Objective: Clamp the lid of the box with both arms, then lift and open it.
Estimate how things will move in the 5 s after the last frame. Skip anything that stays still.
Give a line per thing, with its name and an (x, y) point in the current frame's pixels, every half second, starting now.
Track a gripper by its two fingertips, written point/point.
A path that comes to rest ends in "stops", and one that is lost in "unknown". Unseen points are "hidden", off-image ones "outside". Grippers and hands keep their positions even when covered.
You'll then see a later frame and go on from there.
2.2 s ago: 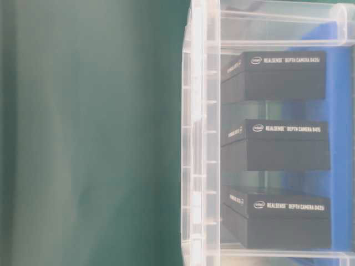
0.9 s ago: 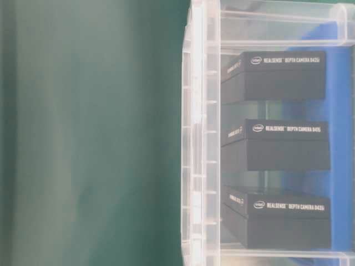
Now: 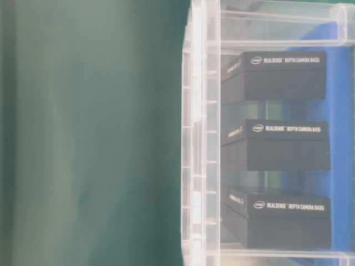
right gripper: outside outside outside outside outside outside (237, 5)/(232, 2) (241, 8)/(236, 4) (241, 9)/(238, 6) stops

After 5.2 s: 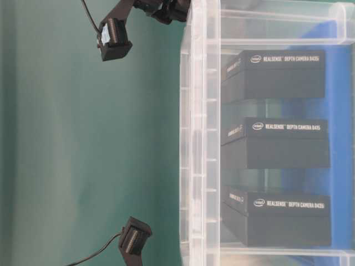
clear plastic lid: (192, 141) (185, 141) (177, 140) (170, 138) (163, 138) (156, 137) (153, 135) (150, 134) (147, 135) (148, 135) (151, 136)
right gripper: (240, 11)/(237, 7) (231, 10)/(229, 7) (223, 9)/(222, 6) (216, 6)/(215, 3) (202, 8)/(201, 4) (197, 8)/(196, 4) (196, 6)/(195, 2) (192, 3)/(191, 0) outside outside outside

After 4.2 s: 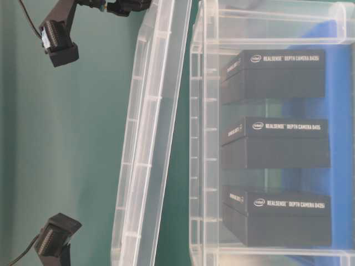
clear plastic lid: (146, 135) (149, 136) (152, 136) (155, 136) (167, 136) (178, 136) (206, 135) (287, 134) (316, 134) (319, 135) (321, 136)

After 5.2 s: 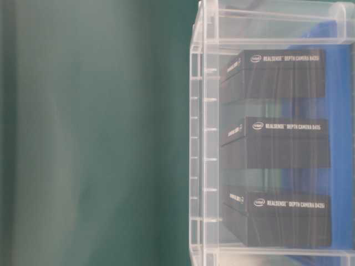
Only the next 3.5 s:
left gripper: outside outside outside outside outside (74, 263)/(68, 258) (47, 245)/(38, 240) (42, 255)/(34, 253)
right gripper: outside outside outside outside outside outside (14, 29)/(6, 33) (44, 27)/(37, 30)

